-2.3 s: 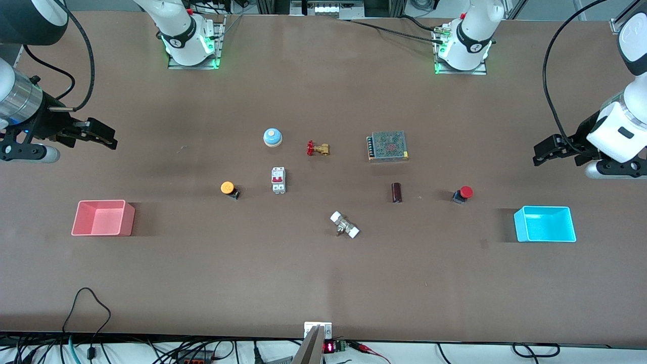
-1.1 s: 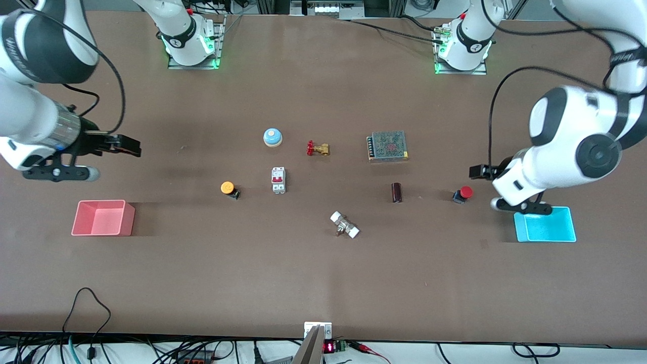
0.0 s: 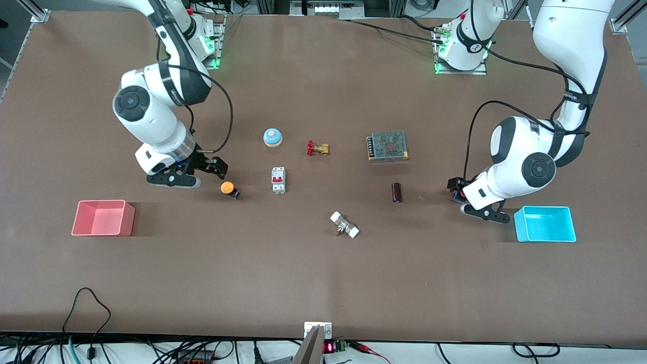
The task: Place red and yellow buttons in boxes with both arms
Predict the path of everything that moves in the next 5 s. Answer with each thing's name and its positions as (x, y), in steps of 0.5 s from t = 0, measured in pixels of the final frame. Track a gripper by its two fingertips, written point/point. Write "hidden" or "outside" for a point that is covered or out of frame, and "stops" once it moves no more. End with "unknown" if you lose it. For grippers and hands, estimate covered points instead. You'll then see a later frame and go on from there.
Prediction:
yellow push button: (229, 189) (229, 189) (229, 189) (229, 189) (229, 189) (229, 189) (229, 189) (222, 189) (187, 188) (110, 186) (90, 204)
red push button: (462, 194) hidden (462, 194) (462, 194) (462, 194) (482, 200) (524, 206) (551, 210) (550, 217) (545, 219) (543, 220)
robot's left gripper: (452, 189)/(478, 196) (448, 185)/(473, 195) (452, 188)/(476, 198) (453, 189)/(473, 197) (451, 190)/(465, 195) (455, 196)/(467, 200) (529, 206)/(543, 208) (543, 211)/(556, 211) (540, 217)/(553, 217) (535, 220)/(547, 220) (532, 220)/(546, 220)
robot's right gripper: (193, 175)/(222, 177) (203, 183)/(230, 186) (213, 184)/(239, 189) (215, 188)/(241, 193) (217, 190)/(241, 195) (219, 191)/(241, 196) (225, 194)/(235, 196) (224, 194)/(235, 196) (178, 196)/(191, 197) (99, 194)/(113, 192) (75, 211)/(88, 208)

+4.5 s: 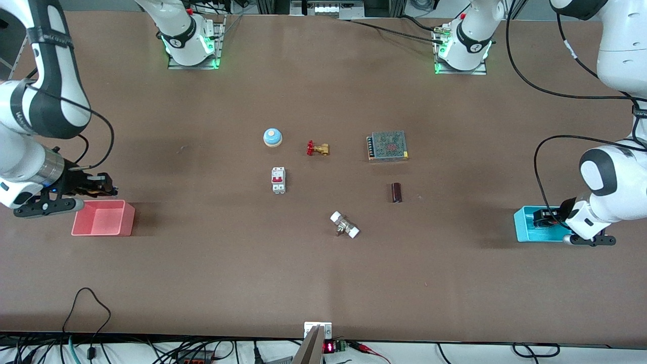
yellow push button: (104, 186) (89, 205) (91, 214) (97, 217) (100, 219) (101, 219) (102, 219) (104, 219) stops
robot's left gripper: (535, 219)/(547, 220) (532, 220)/(547, 220) (545, 225)/(574, 225) (544, 207)/(579, 210) (562, 177)/(600, 175) (556, 173)/(594, 171) (566, 160)/(606, 159) (558, 155)/(598, 154) stops
robot's right gripper: (97, 195)/(111, 193) (75, 212)/(88, 210) (81, 223)/(94, 221) (92, 224)/(104, 222) (94, 226)/(107, 224) (93, 227)/(110, 223) (91, 227)/(112, 223) (92, 227)/(113, 223) stops

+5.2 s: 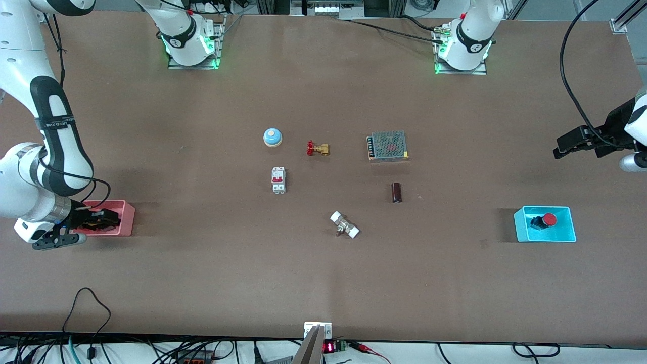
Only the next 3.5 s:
robot's right gripper: (96, 227)/(119, 223) (94, 228)/(119, 222) (94, 227)/(120, 221) (94, 228)/(121, 222) (90, 230)/(118, 224) (78, 233)/(107, 226) (53, 221)/(86, 213) (40, 176)/(82, 173)

